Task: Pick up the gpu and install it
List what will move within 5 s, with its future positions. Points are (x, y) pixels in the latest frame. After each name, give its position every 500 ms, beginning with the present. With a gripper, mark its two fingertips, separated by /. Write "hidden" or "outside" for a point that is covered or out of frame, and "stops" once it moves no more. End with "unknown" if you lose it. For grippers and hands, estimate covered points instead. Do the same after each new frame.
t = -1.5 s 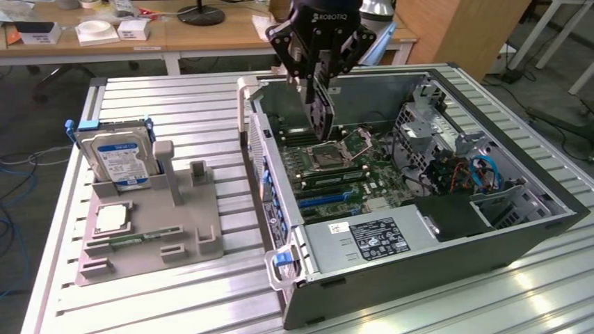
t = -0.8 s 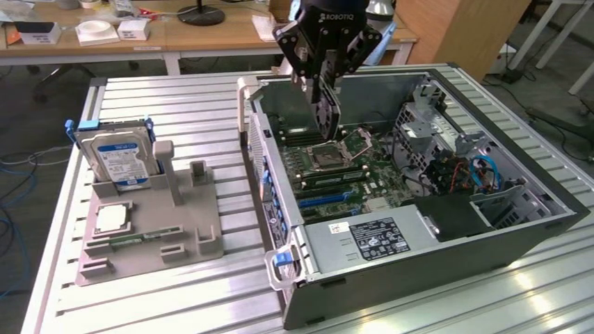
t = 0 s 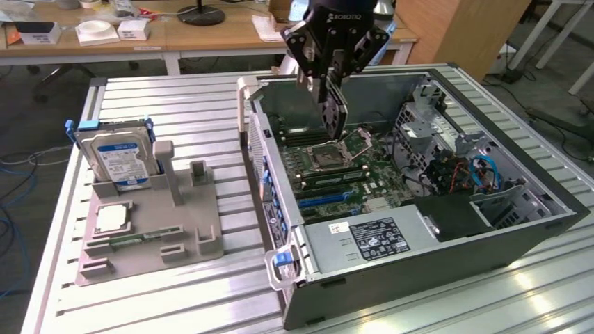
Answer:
graphics card: (330, 96) (336, 95) (342, 95) (347, 94) (353, 93) (358, 93) (364, 92) (369, 92) (375, 91) (380, 91) (384, 91)
gripper: (330, 101)/(318, 102) (335, 100)/(324, 102) (341, 100)/(330, 101) (346, 99)/(335, 100) (351, 99)/(341, 100) (356, 98)/(346, 99) (361, 98)/(350, 99) (366, 97)/(356, 99) (373, 97)/(362, 98) (378, 96)/(368, 97) (383, 96)/(373, 97)

